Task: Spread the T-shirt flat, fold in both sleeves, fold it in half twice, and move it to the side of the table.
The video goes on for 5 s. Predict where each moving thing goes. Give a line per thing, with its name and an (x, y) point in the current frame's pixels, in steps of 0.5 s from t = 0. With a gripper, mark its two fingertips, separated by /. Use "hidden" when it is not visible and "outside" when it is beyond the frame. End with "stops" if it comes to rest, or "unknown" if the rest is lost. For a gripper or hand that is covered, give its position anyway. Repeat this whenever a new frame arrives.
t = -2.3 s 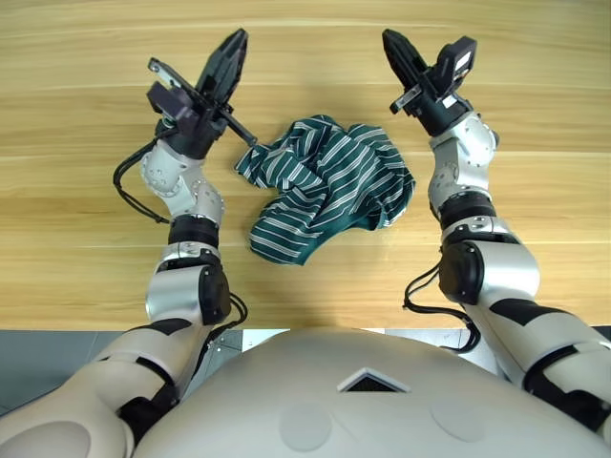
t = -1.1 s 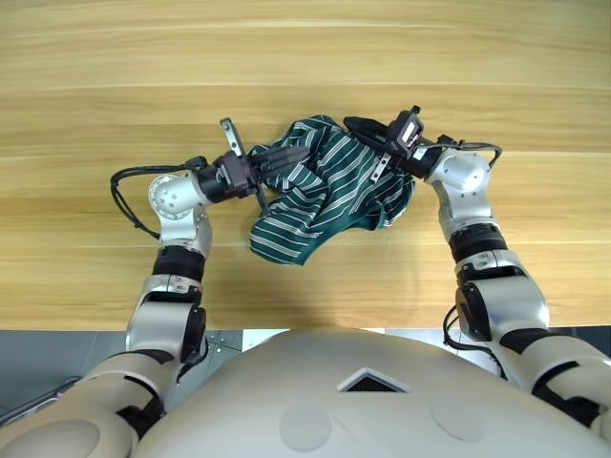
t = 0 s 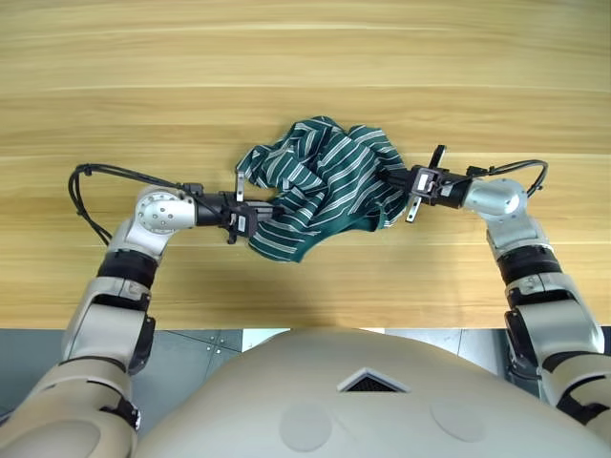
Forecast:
green striped T-shirt: (326, 183) (328, 161) (328, 147) (325, 154) (325, 154) (325, 154) (325, 154) (323, 127) (324, 73) (317, 211) (346, 119)
left gripper: (283, 208)/(283, 213) (267, 181)/(267, 186) (258, 149)/(259, 156) (266, 122)/(266, 137) (255, 194)/(254, 231) (267, 182)/(266, 211) (256, 190)/(256, 202) (249, 110)/(250, 116) outside outside (208, 0)/(208, 0)
right gripper: (378, 172)/(377, 177) (398, 156)/(396, 161) (405, 150)/(404, 155) (388, 157)/(387, 164) (398, 195)/(394, 222) (382, 205)/(377, 229) (380, 209)/(379, 219) (409, 146)/(408, 152) outside outside outside

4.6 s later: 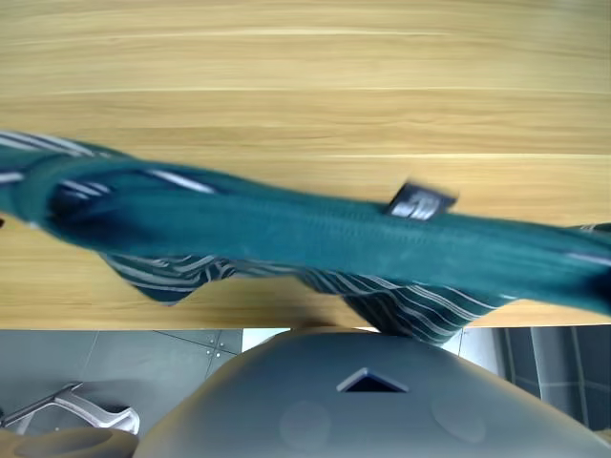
green striped T-shirt: (315, 243) (351, 100) hidden hidden (337, 144) (337, 143) (337, 143) (357, 154) stops
left gripper: outside (208, 0)/(208, 0) outside outside (244, 178)/(249, 203) (239, 125)/(243, 135) (236, 139)/(236, 144) (230, 153)/(230, 156) (256, 164)/(256, 168) (255, 150)/(255, 155) (252, 155)/(252, 160)
right gripper: outside outside (468, 0)/(464, 0) (423, 152)/(423, 163) (421, 174)/(416, 205) (436, 88)/(427, 105) (398, 149)/(397, 154) (419, 168)/(418, 173) (414, 177)/(413, 182) (439, 145)/(438, 150) (451, 178)/(450, 182)

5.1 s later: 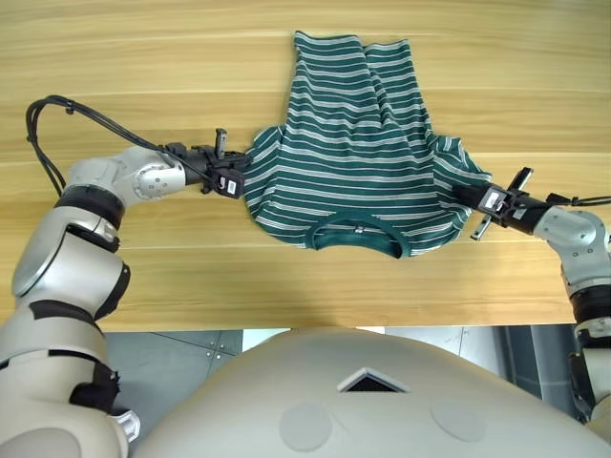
green striped T-shirt: (359, 156) (361, 164) (346, 174) (346, 174) (346, 174) (346, 174) (346, 174) (346, 174) (347, 173) stops
left gripper: (252, 157)/(252, 162) (243, 174)/(243, 178) (227, 202)/(227, 207) (206, 189)/(206, 201) (217, 212)/(211, 236) (225, 197)/(220, 219) (225, 194)/(220, 209) (225, 199)/(222, 207) (232, 193)/(231, 199) (255, 187)/(255, 193) (285, 186)/(284, 191)
right gripper: (453, 188)/(452, 193) (470, 201)/(468, 206) (449, 197)/(447, 200) (447, 157)/(446, 161) (449, 152)/(447, 156) (444, 156)/(443, 161) (440, 158)/(439, 162) (439, 160)/(438, 164) (436, 162)/(436, 166) (430, 165)/(429, 170) (421, 168)/(420, 173)

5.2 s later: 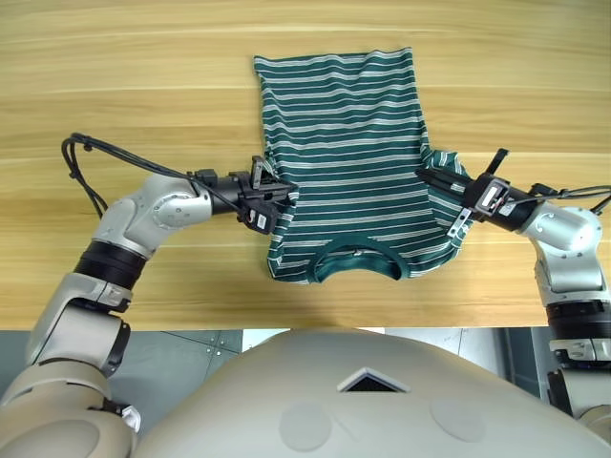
left gripper: (297, 185)/(296, 190) (301, 179)/(300, 189) (305, 174)/(304, 188) (295, 173)/(286, 212) (284, 180)/(276, 236) (274, 183)/(272, 241) (269, 171)/(268, 227) (272, 170)/(271, 228) (274, 169)/(274, 228) stops
right gripper: (417, 170)/(416, 174) (415, 171)/(414, 175) (412, 173)/(411, 177) (412, 171)/(411, 175) (412, 172)/(411, 177) (413, 175)/(412, 179) (424, 180)/(422, 186) (452, 193)/(445, 206) (471, 198)/(462, 215) (477, 192)/(468, 209) (483, 186)/(475, 202)

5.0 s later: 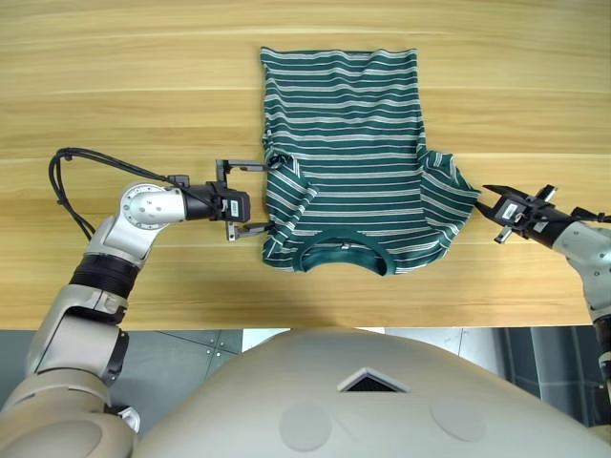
left gripper: (277, 167)/(276, 225) (277, 167)/(276, 225) (277, 167)/(276, 225) (277, 167)/(276, 225) (278, 168)/(277, 227) (279, 170)/(278, 229) (268, 188)/(269, 245) (244, 223)/(237, 277) (265, 215)/(259, 267) (274, 223)/(266, 263) (274, 239)/(266, 266)
right gripper: (483, 186)/(475, 202) (471, 185)/(468, 198) (453, 187)/(452, 194) (411, 181)/(411, 187) (384, 181)/(383, 187) (379, 163)/(372, 176) (427, 157)/(410, 193) (438, 203)/(424, 253) (415, 225)/(407, 278) (407, 235)/(403, 271) (403, 245)/(402, 259)

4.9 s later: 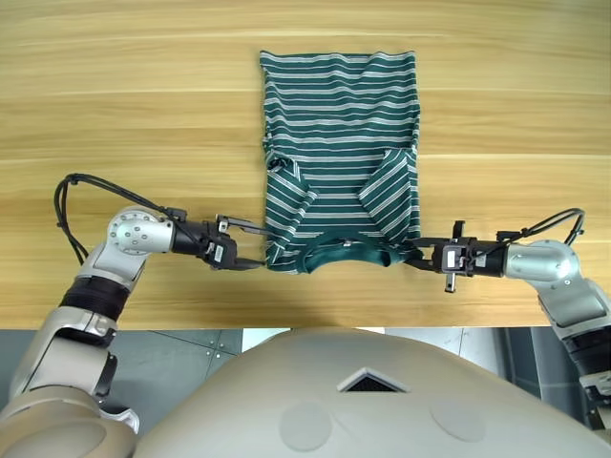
green striped T-shirt: (341, 159) (341, 159) (341, 160) (341, 171) (340, 193) (341, 180) (343, 155) (346, 141) (347, 128) stops
left gripper: (276, 234)/(265, 263) (274, 251)/(270, 263) (270, 248)/(269, 253) (262, 252)/(260, 258) (254, 267)/(252, 273) (259, 194)/(258, 201) (266, 131)/(266, 138) (270, 114)/(269, 121) (259, 91)/(268, 95) (196, 50)/(246, 46) (143, 40)/(213, 33)
right gripper: (405, 242)/(403, 261) (400, 247)/(400, 255) (399, 248)/(399, 256) (407, 250)/(407, 258) (418, 260)/(418, 268) (422, 202)/(422, 209) (415, 144)/(414, 151) (401, 119)/(400, 126) (403, 88)/(391, 94) (457, 52)/(406, 65) (461, 86)/(421, 136)

